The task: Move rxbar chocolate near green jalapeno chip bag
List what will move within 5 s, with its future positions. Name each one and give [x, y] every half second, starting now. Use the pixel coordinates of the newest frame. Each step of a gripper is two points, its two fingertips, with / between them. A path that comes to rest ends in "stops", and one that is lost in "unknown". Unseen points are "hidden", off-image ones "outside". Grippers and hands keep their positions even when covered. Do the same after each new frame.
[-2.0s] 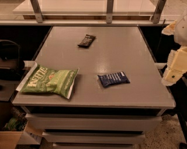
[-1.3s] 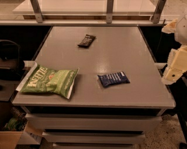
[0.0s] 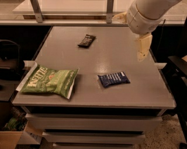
robot gripper with yellow fingers: [112, 19]/[140, 61] [113, 18]/[141, 60] [104, 18]/[136, 54] [91, 18]/[129, 45] [78, 17]/[122, 36] [75, 20]/[115, 36] [72, 24]/[109, 37] [71, 25]/[107, 39] [71, 26]/[107, 40] [74, 29]/[107, 42] [75, 32]/[106, 43]

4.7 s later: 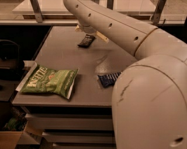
black rxbar chocolate bar: [87, 41] [87, 41] [87, 41] [87, 41] [90, 42] [87, 41] [87, 40] [87, 37] [83, 41] [80, 46] [80, 46]
robot gripper with yellow fingers: [75, 31]/[108, 42] [74, 33]/[106, 44] [73, 34]/[104, 45] [78, 38]/[99, 45] [84, 40]/[95, 45] [81, 40]/[92, 45] [81, 39]/[91, 43] [82, 36]/[92, 40] [81, 36]/[87, 38] [77, 37]/[80, 38] [73, 39]/[76, 40]

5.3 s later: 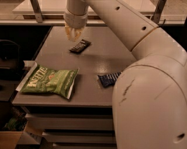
black rxbar chocolate bar: [80, 46] [80, 46] [80, 46] [80, 46] [80, 46] [81, 46] [82, 47] [82, 46] [82, 43] [80, 40] [76, 39]
robot gripper with yellow fingers: [71, 40]/[74, 41] [71, 41]/[81, 43] [62, 40]/[93, 46] [64, 43]/[94, 48] [66, 46]/[94, 50] [69, 48]/[93, 51] [75, 48]/[87, 49] [75, 47]/[87, 49] [74, 45]/[87, 47] [72, 42]/[85, 44] [68, 41]/[82, 43]

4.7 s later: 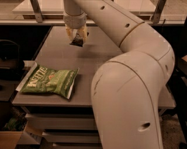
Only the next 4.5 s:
black rxbar chocolate bar: [79, 39] [74, 39] [69, 42] [64, 46] [62, 50] [61, 54] [61, 57] [63, 58] [63, 60] [62, 61]
robot gripper with yellow fingers: [72, 41]/[84, 43] [66, 41]/[80, 43] [60, 43]/[75, 46] [55, 47]/[71, 50] [53, 51]/[68, 54] [52, 54]/[68, 58] [52, 57]/[68, 60] [53, 59]/[69, 62] [50, 58]/[71, 63] [43, 55]/[74, 63]

